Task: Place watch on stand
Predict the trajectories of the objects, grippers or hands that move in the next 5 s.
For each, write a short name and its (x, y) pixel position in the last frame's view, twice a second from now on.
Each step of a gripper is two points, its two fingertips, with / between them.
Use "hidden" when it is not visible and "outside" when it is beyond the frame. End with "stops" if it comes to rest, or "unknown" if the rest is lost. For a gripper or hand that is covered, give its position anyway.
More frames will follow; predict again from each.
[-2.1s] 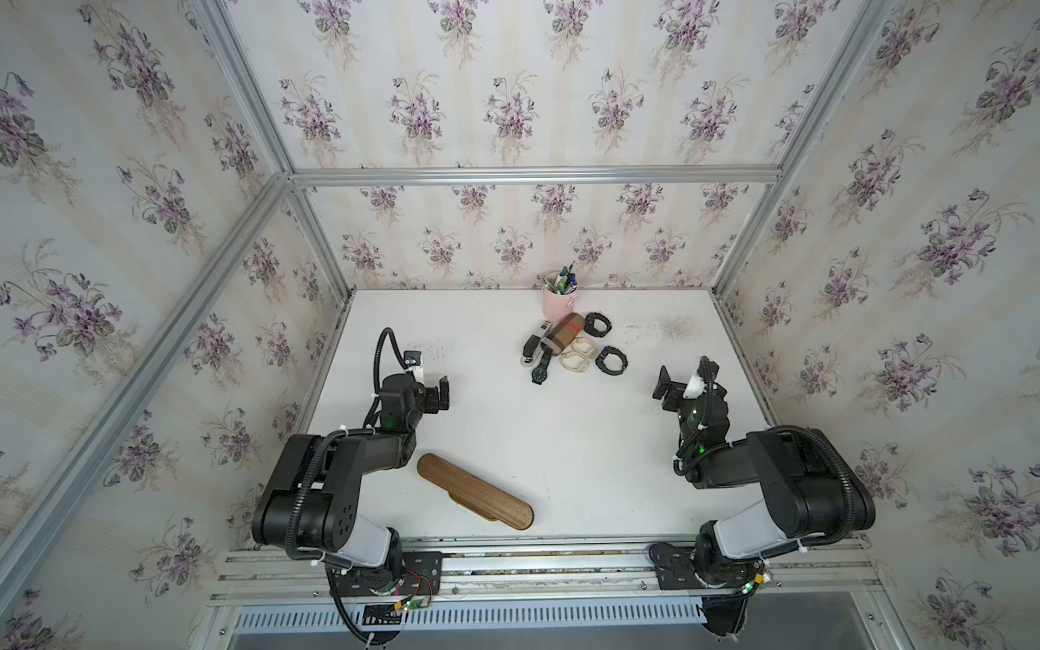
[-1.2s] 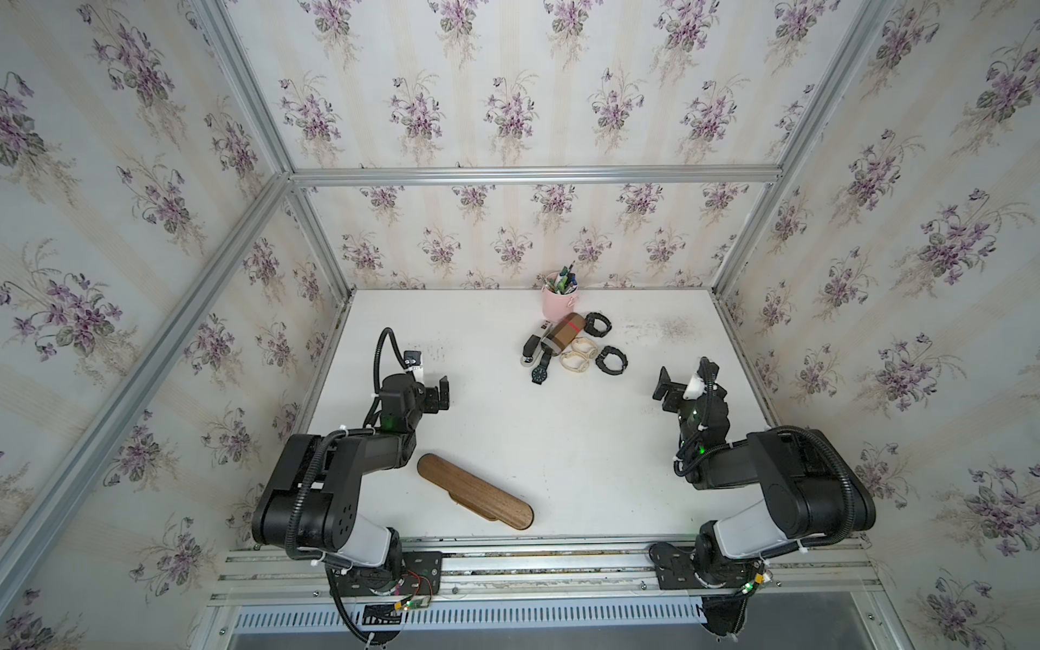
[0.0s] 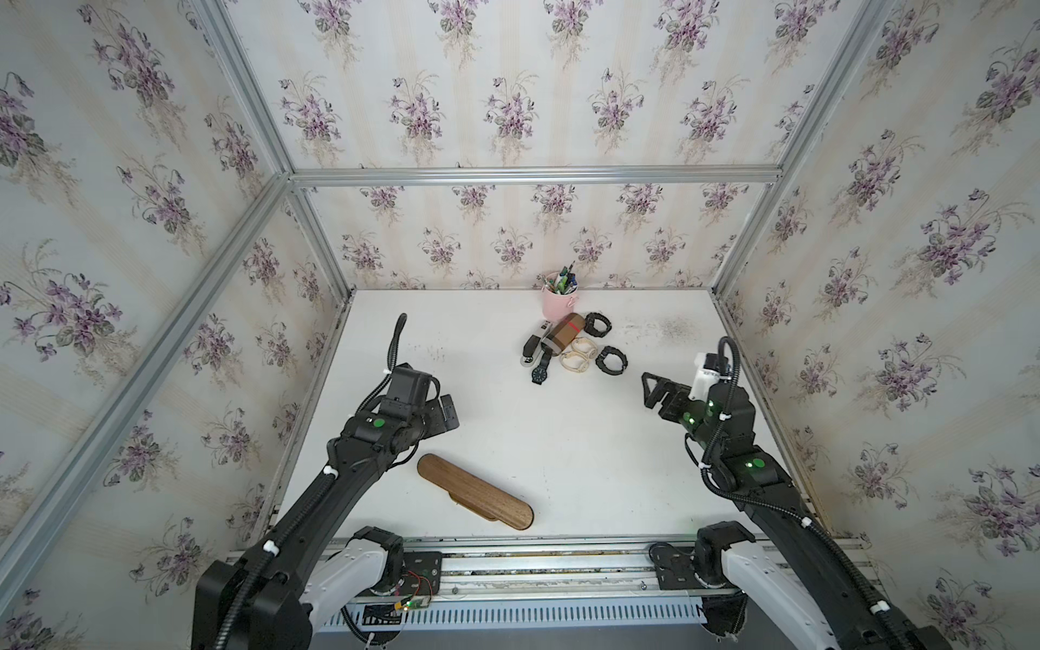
wooden watch stand: (474, 492) (474, 492) (474, 492) (474, 492) (489, 478) (520, 437) (507, 419) (502, 405) (504, 405) stops
robot's left gripper: (409, 425)/(451, 411) (392, 446)/(434, 428) (369, 441)/(413, 419) (367, 443)/(411, 421) (374, 442)/(417, 422) (396, 435)/(437, 420) (411, 432)/(451, 419) (410, 430)/(450, 416) (426, 413)/(464, 401) (449, 404)/(484, 391) (454, 401)/(488, 388)
robot's right gripper: (643, 376)/(677, 387) (521, 446)/(559, 423) (470, 503)/(499, 467) (473, 505)/(490, 481) (490, 487)/(504, 469) (521, 447)/(535, 431) (508, 424)/(520, 408) (497, 413)/(518, 386) (528, 434)/(556, 403) (526, 419)/(552, 397) (520, 401)/(549, 378)

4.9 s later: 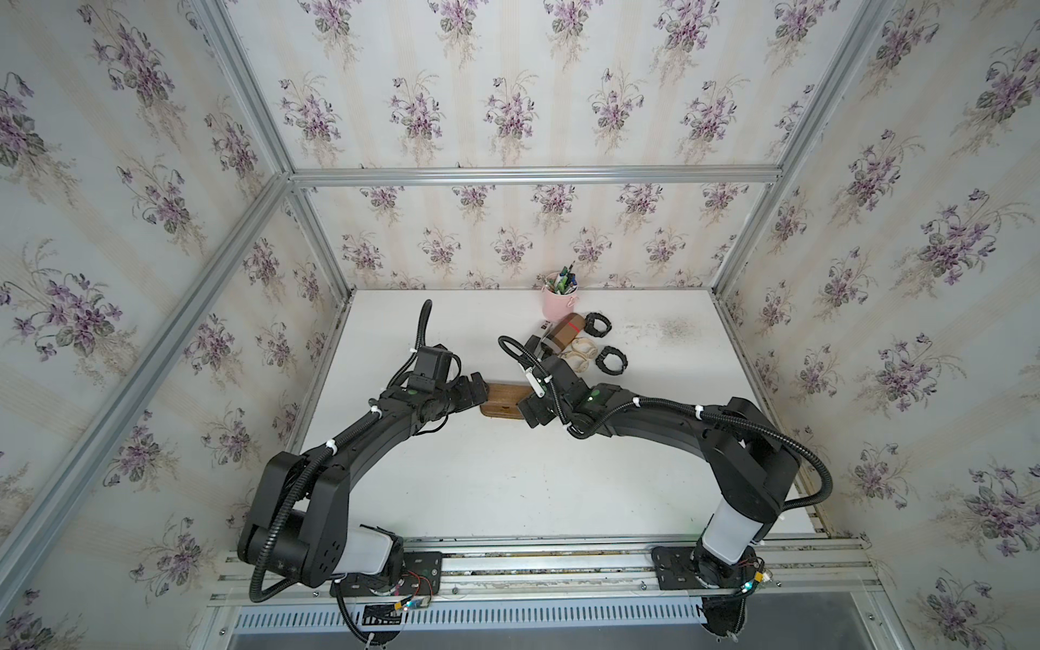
black watch: hidden (541, 367) (541, 367) (541, 367) (542, 364) (543, 360) (548, 355) (554, 352) (557, 352) (556, 355) (547, 367)
robot's left gripper: (454, 402)/(488, 389) (449, 399)/(484, 387) (419, 414)/(457, 401) (410, 424)/(450, 411) (410, 427)/(450, 413) (409, 427)/(449, 414) (416, 422)/(455, 409) (446, 403)/(485, 397) (464, 393)/(503, 390) (470, 385)/(508, 384) (511, 364)/(539, 367)
robot's right gripper: (521, 404)/(551, 381) (532, 384)/(562, 367) (541, 362)/(565, 362) (536, 356)/(558, 361) (539, 361)/(556, 364) (546, 357)/(552, 358) (553, 349)/(559, 350) (557, 345)/(561, 345) (558, 347)/(560, 347) (553, 348)/(554, 348) (542, 368)/(544, 368)

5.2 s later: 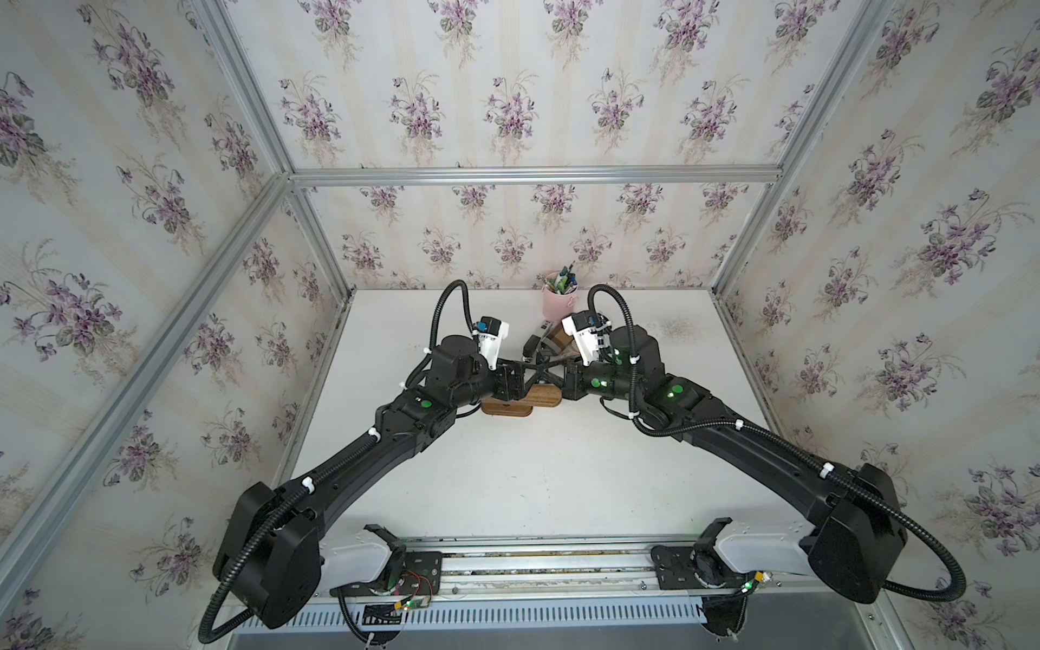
black watch: (543, 372) (538, 375) (538, 377) (540, 381) (549, 389) (555, 396) (557, 392) (557, 379) (551, 378) stops
robot's left gripper: (517, 365)/(541, 370) (536, 365)/(545, 368) (539, 372)/(540, 373) (541, 373)/(542, 374) (558, 384)/(559, 385) (565, 397)/(566, 398) (560, 397)/(564, 401) (518, 386)/(541, 396) (509, 383)/(541, 399) (531, 383)/(561, 399) (537, 387)/(559, 398)
robot's right gripper: (538, 370)/(539, 370) (533, 375)/(534, 374) (539, 368)/(553, 362) (562, 382)/(580, 371) (551, 387)/(566, 369) (550, 381)/(560, 369) (553, 371)/(555, 369) (567, 353)/(568, 352) (563, 362)/(564, 361) (556, 367)/(557, 366) (554, 367)/(556, 366)

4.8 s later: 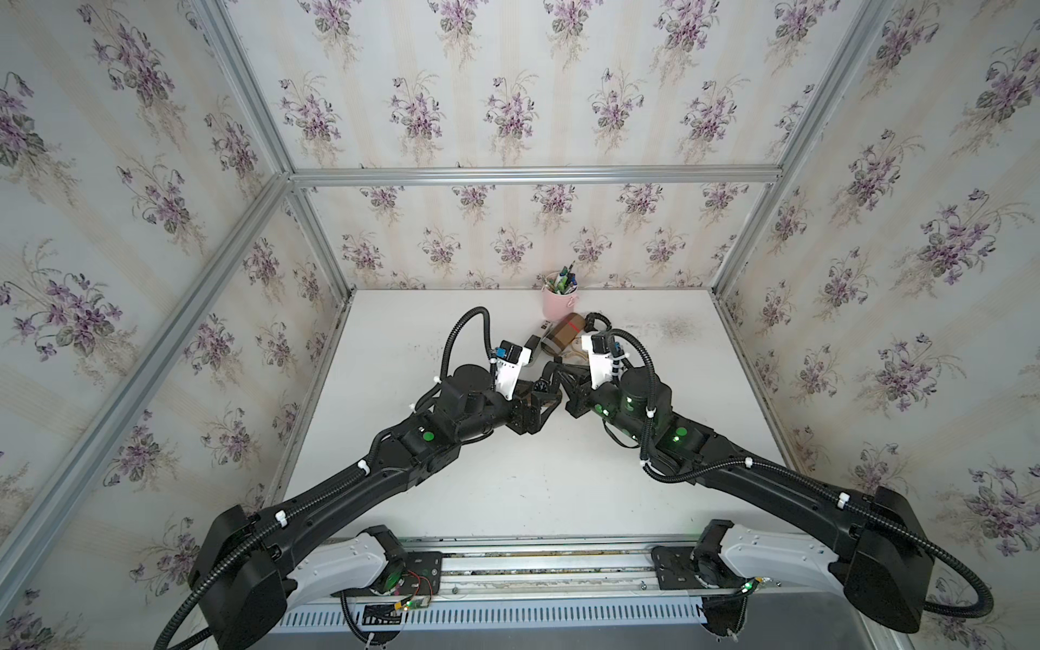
black watch: (548, 380) (548, 380) (548, 382) (548, 385) (548, 385) (548, 385) (517, 386) (478, 386) (449, 386) (458, 383) (461, 381)
robot's left gripper: (535, 386)/(560, 399) (538, 389)/(558, 400) (538, 390)/(558, 401) (539, 391)/(556, 401) (539, 392)/(556, 401) (541, 393)/(554, 401) (519, 381)/(534, 387) (437, 375)/(455, 375) (431, 386)/(448, 386) (444, 386)/(460, 386) (445, 381)/(461, 381)
robot's right gripper: (555, 367)/(556, 366) (553, 368)/(555, 367) (553, 368)/(555, 367) (553, 371)/(554, 370) (552, 373)/(554, 372) (552, 372)/(554, 371) (548, 383)/(559, 377) (570, 394)/(589, 394) (562, 397)/(585, 400) (550, 399)/(573, 402) (545, 405)/(575, 405)

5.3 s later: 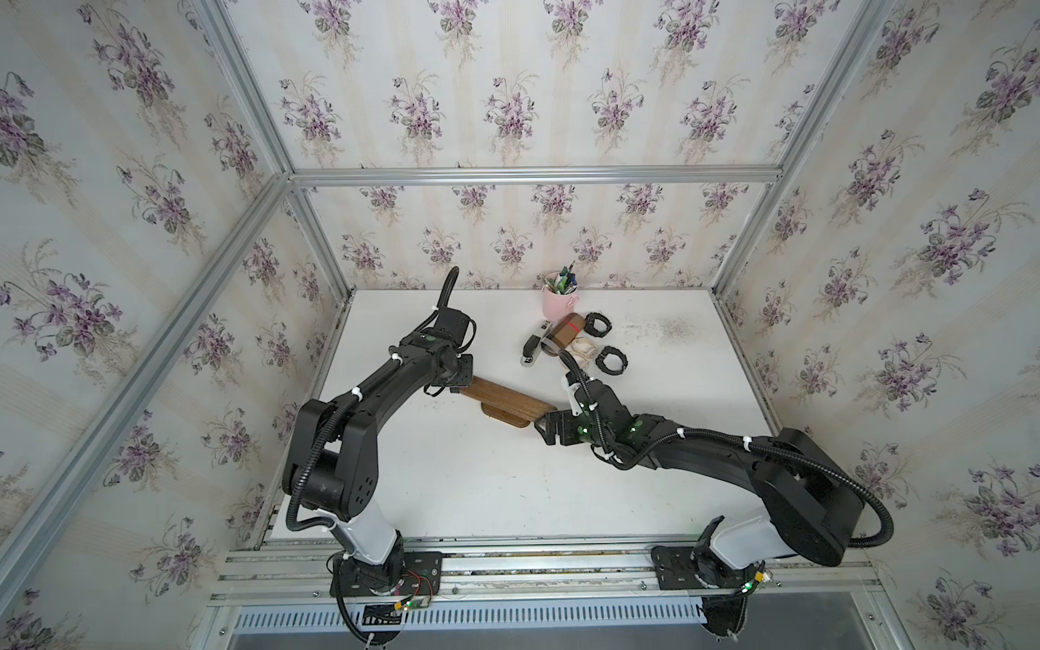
black watch: (461, 380) (469, 383) (481, 390) (490, 394) stops
robot's left gripper: (448, 377)/(463, 377) (456, 378)/(472, 378) (466, 386)/(482, 388) (479, 394)/(495, 396) (487, 396)/(506, 398) (483, 395)/(509, 398) (432, 405)/(463, 400) (425, 413)/(456, 405) stops
robot's right gripper: (536, 423)/(569, 419) (540, 416)/(568, 412) (542, 409)/(568, 405) (537, 405)/(560, 402) (538, 401)/(562, 397) (545, 404)/(573, 398) (594, 379)/(618, 381) (602, 353)/(619, 357) (599, 348)/(612, 353) (591, 351)/(608, 354) (574, 354)/(586, 356)

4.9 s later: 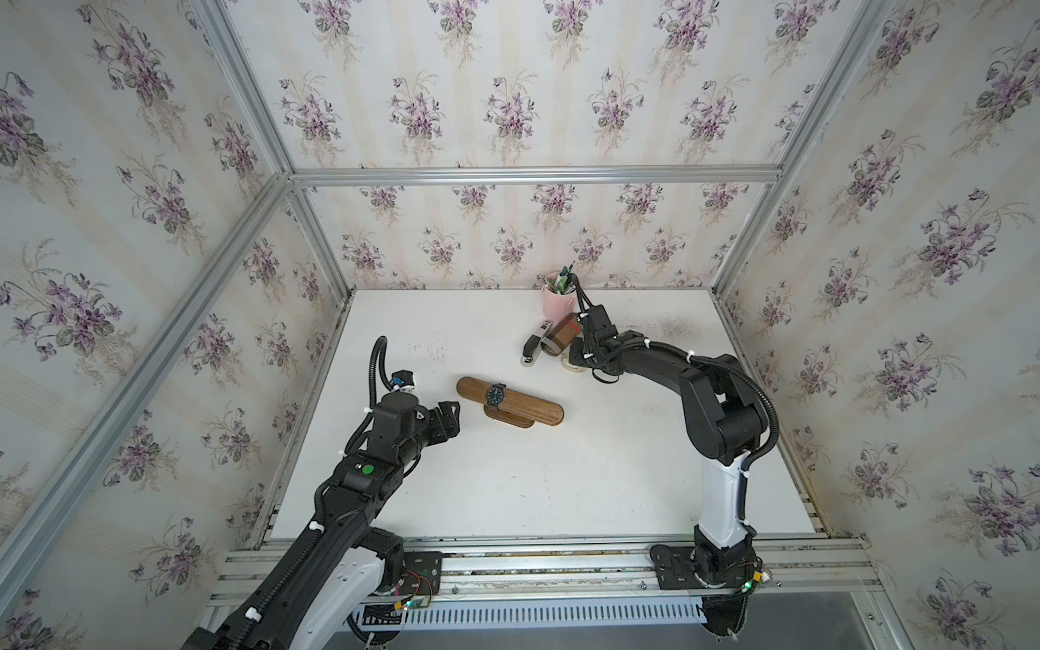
beige watch: (574, 361) (574, 361) (574, 362) (574, 364) (566, 372) (553, 385) (544, 393) stops
robot's left gripper: (427, 414)/(458, 406) (427, 414)/(457, 406) (427, 414)/(458, 406) (428, 411)/(459, 403) (468, 394)/(498, 393) (513, 386)/(542, 389) (522, 385)/(540, 386) (527, 384)/(530, 384) (527, 386)/(537, 387) (531, 386)/(534, 386) (536, 381)/(538, 381)
robot's right gripper: (574, 354)/(587, 356) (577, 361)/(590, 363) (577, 364)/(590, 366) (582, 365)/(585, 366) (573, 364)/(576, 364) (558, 374)/(561, 374) (546, 379)/(549, 378) (543, 379)/(547, 378) (545, 379)/(549, 378) (543, 380)/(550, 378) (553, 397)/(569, 389)

